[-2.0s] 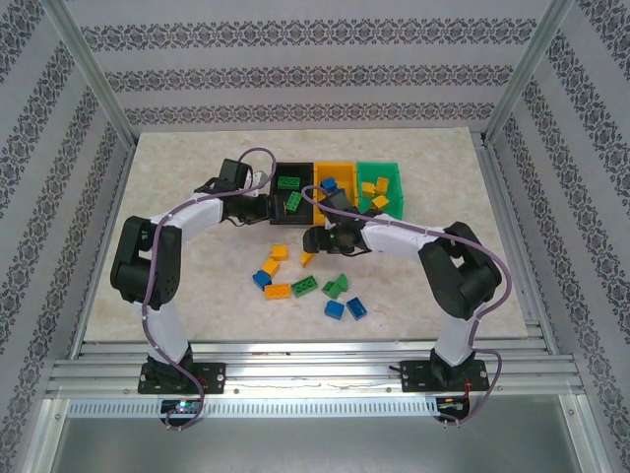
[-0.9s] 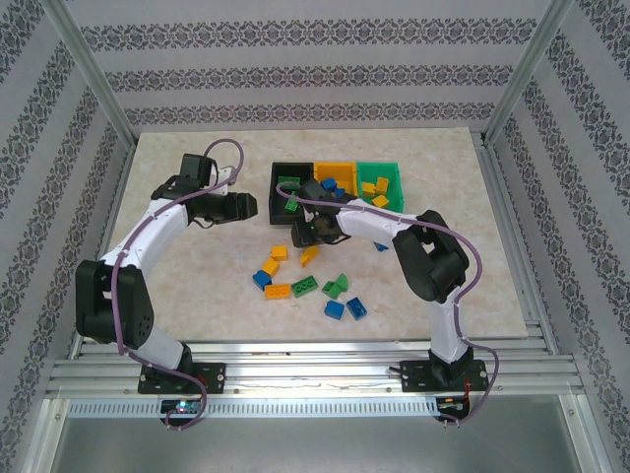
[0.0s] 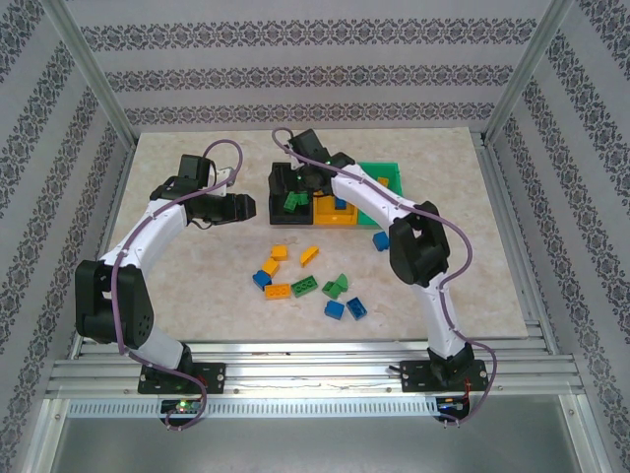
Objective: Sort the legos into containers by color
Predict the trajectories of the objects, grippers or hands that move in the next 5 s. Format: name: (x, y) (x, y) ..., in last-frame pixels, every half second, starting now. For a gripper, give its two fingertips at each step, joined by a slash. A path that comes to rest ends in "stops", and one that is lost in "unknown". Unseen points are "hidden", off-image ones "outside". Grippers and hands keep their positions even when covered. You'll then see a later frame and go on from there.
yellow curved brick: (309, 255) (309, 255) (309, 255) hidden hidden hidden hidden hidden hidden (385, 184) (385, 184)
robot's right gripper: (275, 185)/(296, 183) (299, 220)/(321, 219) (298, 242)/(320, 240) (297, 255)/(319, 253) (302, 254)/(308, 254) (326, 228)/(331, 228) (377, 194)/(381, 196) (368, 186)/(383, 191) (356, 214)/(372, 217) (368, 232)/(385, 234) (373, 239)/(391, 240)

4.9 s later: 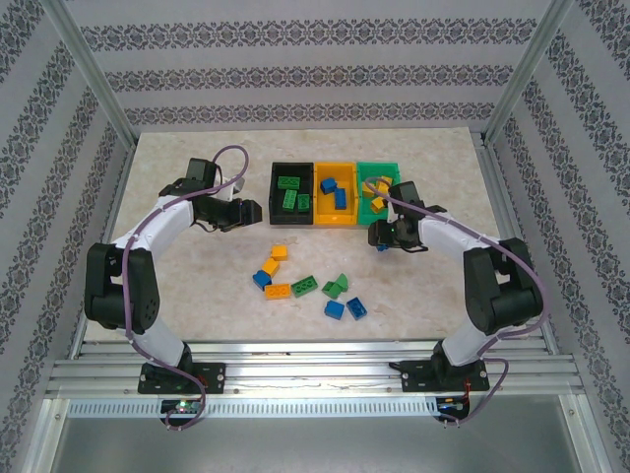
blue square brick: (382, 241) (381, 241) (365, 230) (348, 218) (332, 206) stops
robot's left gripper: (246, 223)/(261, 219) (246, 223)/(261, 219) (246, 223)/(261, 219) (246, 223)/(261, 219) (245, 224)/(260, 220) (246, 226)/(260, 222) (248, 228)/(263, 225) (263, 240)/(282, 241) (271, 253)/(288, 256) (285, 233)/(298, 235) (335, 188)/(347, 191)
robot's right gripper: (374, 238)/(391, 240) (374, 241)/(391, 242) (370, 244)/(379, 244) (346, 211)/(356, 211) (328, 188)/(342, 189) (335, 210)/(350, 211) (338, 211)/(353, 212) (351, 215)/(367, 216) (359, 218)/(375, 218) (372, 220)/(389, 222) (392, 222)/(408, 227)

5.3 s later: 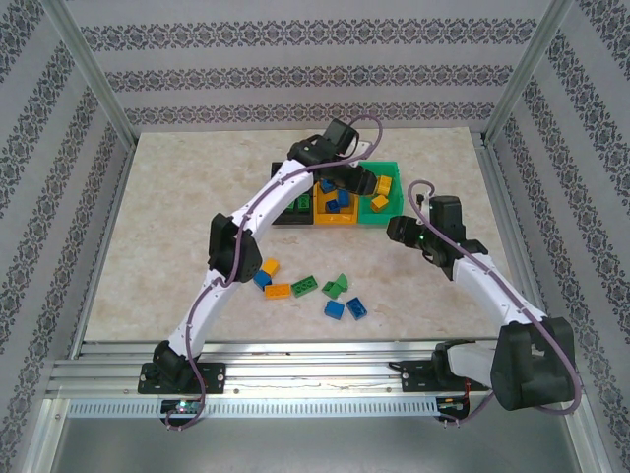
green rounded brick: (342, 282) (342, 282) (342, 282) (342, 282) (340, 279) (339, 276) hidden (300, 195) stops
robot's left gripper: (357, 185)/(370, 188) (364, 183)/(383, 186) (336, 196)/(357, 201) (291, 217)/(312, 218) (287, 220)/(308, 220) (280, 222)/(300, 221) (254, 230)/(275, 227) (249, 232)/(270, 229) (246, 233)/(267, 230) (247, 245)/(268, 242) (249, 250)/(269, 247)
robot's right gripper: (392, 225)/(407, 229) (390, 231)/(406, 235) (357, 255)/(373, 256) (333, 279)/(349, 276) (335, 280)/(350, 277) (335, 273)/(343, 272) (312, 234)/(318, 233) (289, 178)/(299, 178) (294, 189)/(308, 189) (298, 212)/(311, 210) (311, 248)/(325, 245)

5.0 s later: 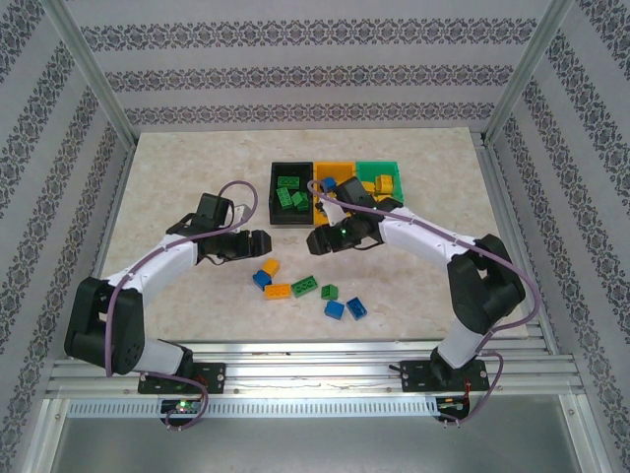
robot's right gripper: (311, 248)/(324, 245) (317, 285)/(332, 278) (322, 292)/(337, 283) (325, 296)/(338, 287) (324, 290)/(331, 284) (302, 245)/(313, 239) (318, 289)/(333, 280) (317, 287)/(327, 281) (290, 223)/(300, 218) (281, 199)/(297, 194) (300, 214)/(317, 210)

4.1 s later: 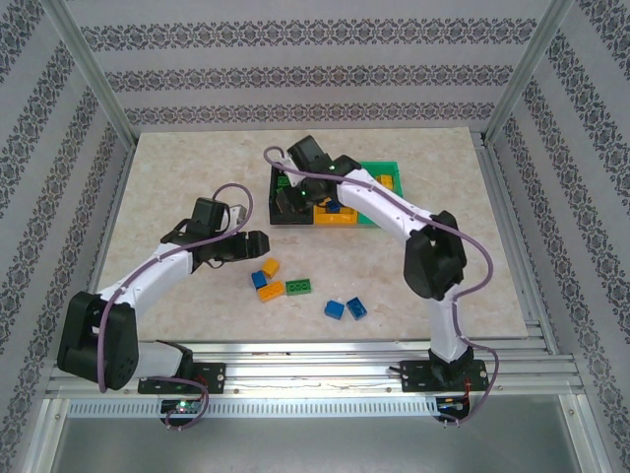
yellow square brick: (270, 266) (270, 266) (270, 266) (270, 266) (270, 266) hidden (278, 256) hidden hidden (387, 206) (388, 207)
robot's left gripper: (246, 250)/(267, 246) (246, 255)/(266, 252) (250, 260)/(269, 258) (251, 270)/(270, 269) (259, 261)/(278, 266) (267, 265)/(275, 267) (290, 226)/(298, 228) (343, 178)/(351, 179) (365, 181)/(381, 181) (350, 189)/(367, 190) (296, 203)/(312, 199)
robot's right gripper: (285, 205)/(295, 201) (284, 203)/(300, 197) (304, 219)/(321, 215) (318, 239)/(335, 236) (335, 233)/(352, 232) (351, 229)/(369, 230) (387, 226)/(403, 232) (395, 232)/(411, 239) (396, 240)/(410, 247) (381, 250)/(395, 256) (329, 268)/(345, 264)

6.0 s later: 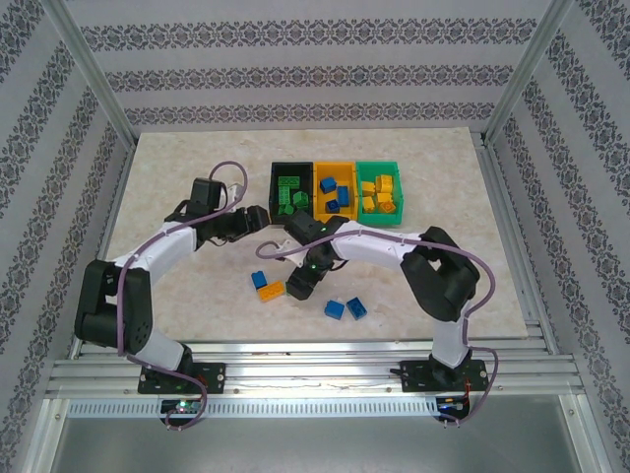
long green brick: hidden hidden (290, 233) (293, 215) (296, 197) (298, 186) stops
long yellow brick: (271, 291) (271, 291) (271, 291) (271, 291) (271, 291) (271, 291) hidden hidden hidden hidden (372, 190)
robot's left gripper: (253, 228)/(268, 221) (237, 226)/(253, 218) (233, 229)/(249, 221) (229, 235)/(245, 226) (230, 238)/(245, 229) (230, 240)/(245, 231) (230, 242)/(245, 233) (229, 241)/(245, 233) (229, 242)/(245, 233) (232, 254)/(248, 245) (237, 264)/(254, 257)
robot's right gripper: (297, 293)/(310, 274) (296, 288)/(300, 281) (288, 241)/(294, 237) (277, 196)/(292, 190) (278, 251)/(293, 240) (266, 295)/(286, 274) (264, 304)/(284, 284) (266, 296)/(279, 284) (284, 270)/(298, 261) (347, 194)/(363, 194) (360, 181)/(378, 183)

